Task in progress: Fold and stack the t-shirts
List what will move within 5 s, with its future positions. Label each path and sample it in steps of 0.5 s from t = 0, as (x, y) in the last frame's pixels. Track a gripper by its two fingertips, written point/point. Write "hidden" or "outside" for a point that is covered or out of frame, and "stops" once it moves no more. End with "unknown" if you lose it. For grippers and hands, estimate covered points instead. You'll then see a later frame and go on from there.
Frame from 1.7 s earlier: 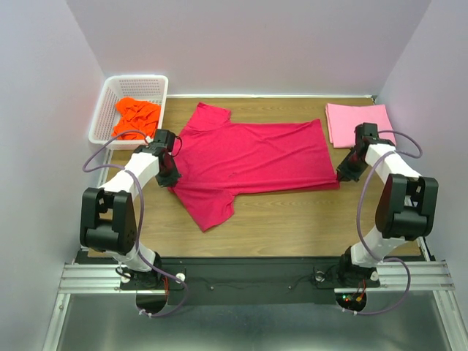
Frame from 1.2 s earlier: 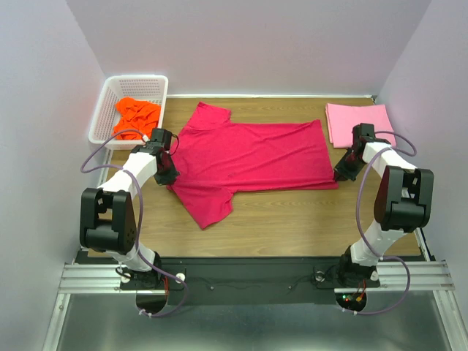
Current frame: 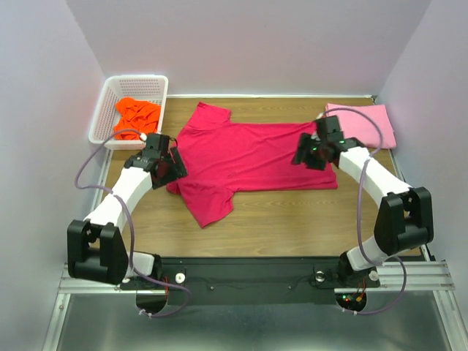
robot's left gripper: (167, 183)/(185, 176) (183, 216)/(198, 210) (187, 219)/(201, 214) (196, 216)/(196, 216) (199, 179)/(199, 179) (201, 153)/(201, 153) (204, 148)/(204, 148) (195, 140)/(211, 138) (184, 170)/(189, 168) (175, 185)/(178, 184) (173, 187)/(176, 186)
robot's right gripper: (291, 163)/(304, 167) (248, 197)/(254, 197) (226, 207)/(231, 206) (228, 206)/(228, 206) (225, 182)/(225, 182) (228, 166)/(228, 166) (230, 166)/(230, 166) (232, 160)/(245, 161) (221, 156)/(236, 149) (214, 170)/(226, 158) (222, 168)/(235, 156)

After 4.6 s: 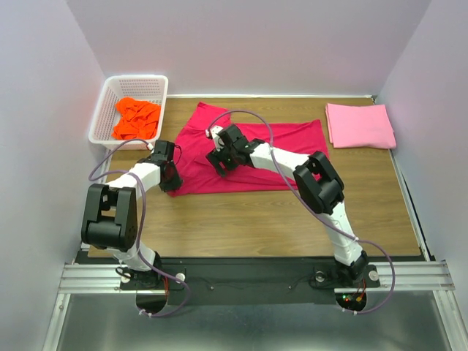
robot's left gripper: (174, 188)/(177, 187) (173, 187)/(176, 186) (173, 187)/(176, 186) (172, 187)/(176, 185) (165, 171)/(177, 166) (169, 173)/(179, 169) (172, 185)/(180, 182) (174, 187)/(181, 185) (174, 187)/(181, 185) (172, 180)/(185, 176) (192, 164)/(211, 165)
robot's right gripper: (218, 172)/(230, 160) (223, 167)/(236, 155) (238, 141)/(254, 135) (267, 138)/(283, 135) (221, 157)/(236, 145) (201, 163)/(214, 148) (204, 160)/(217, 144) (210, 146)/(225, 132) (233, 141)/(251, 129) (284, 159)/(304, 151) (314, 171)/(335, 180)

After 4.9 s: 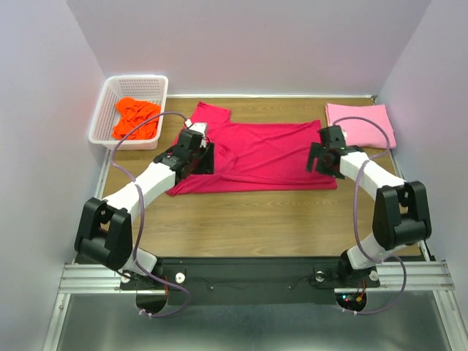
robot's left gripper: (195, 166)/(211, 166) (178, 164)/(201, 165) (172, 170)/(196, 171) (173, 169)/(196, 170) (173, 169)/(196, 170) (173, 169)/(197, 170) stops
robot's right gripper: (310, 170)/(331, 175) (311, 172)/(329, 185) (310, 171)/(326, 186) (311, 171)/(327, 186) (310, 164)/(326, 179) (312, 145)/(326, 160) (286, 156)/(305, 160) (272, 180)/(289, 169) (272, 181)/(282, 174) (269, 179)/(272, 176) (269, 180)/(269, 180)

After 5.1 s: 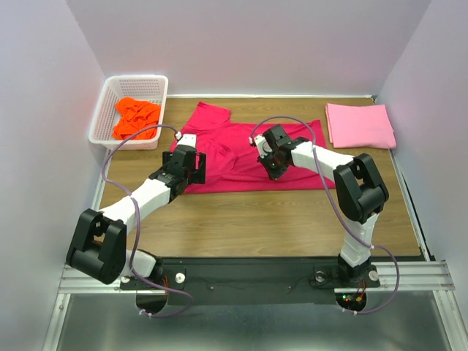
robot's left gripper: (176, 172)/(199, 174) (176, 172)/(199, 174) (177, 171)/(200, 173) (212, 146)/(233, 149) (227, 154)/(240, 158) (229, 157)/(232, 157) (230, 154)/(231, 154) (229, 153)/(229, 153) (222, 144)/(240, 148) (177, 164)/(189, 162) (181, 182)/(184, 181)
robot's right gripper: (269, 179)/(269, 179) (271, 170)/(271, 170) (270, 169)/(275, 165) (303, 151)/(314, 150) (322, 155)/(333, 160) (324, 160)/(332, 164) (330, 164)/(330, 164) (334, 165)/(334, 165) (328, 153)/(339, 160) (331, 172)/(336, 176) (327, 174)/(330, 176)

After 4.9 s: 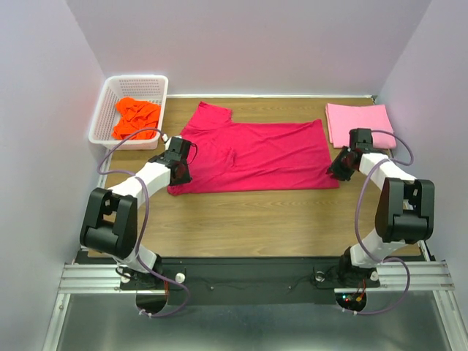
crimson t-shirt: (249, 155) (248, 155) (248, 157) (249, 158) (249, 165) (249, 182) (249, 190) stops
robot's left gripper: (180, 181)/(184, 180) (173, 184)/(175, 183) (170, 190)/(176, 188) (179, 168)/(193, 164) (184, 186)/(197, 184) (183, 214)/(198, 210) (172, 168)/(190, 165) (178, 155)/(193, 155) (179, 154)/(193, 154) (176, 149)/(191, 149) (175, 148)/(190, 147)
robot's right gripper: (327, 173)/(330, 175) (334, 181)/(335, 183) (336, 182)/(338, 184) (308, 165)/(317, 169) (305, 182)/(318, 186) (305, 205)/(323, 212) (312, 168)/(331, 173) (315, 151)/(326, 155) (317, 149)/(327, 151) (319, 149)/(327, 150) (319, 148)/(322, 148)

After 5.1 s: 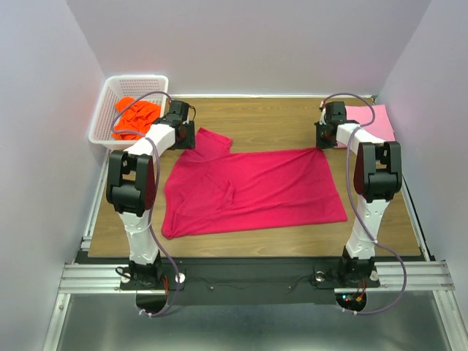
robot's left gripper: (175, 149)/(190, 148) (176, 157)/(188, 157) (180, 158)/(184, 158) (181, 157)/(181, 157) (179, 156)/(179, 156) (180, 147)/(180, 147) (179, 153)/(179, 153) (176, 154)/(176, 154) (175, 156)/(175, 156) (174, 162)/(174, 162) (173, 172)/(173, 172)
robot's right gripper: (320, 148)/(320, 148) (319, 146)/(319, 146) (319, 146)/(319, 146) (320, 146)/(320, 146) (323, 147)/(323, 147) (324, 149)/(324, 149) (325, 145)/(325, 145) (325, 151)/(325, 151) (328, 151)/(328, 151) (332, 151)/(332, 151) (331, 160)/(331, 160)

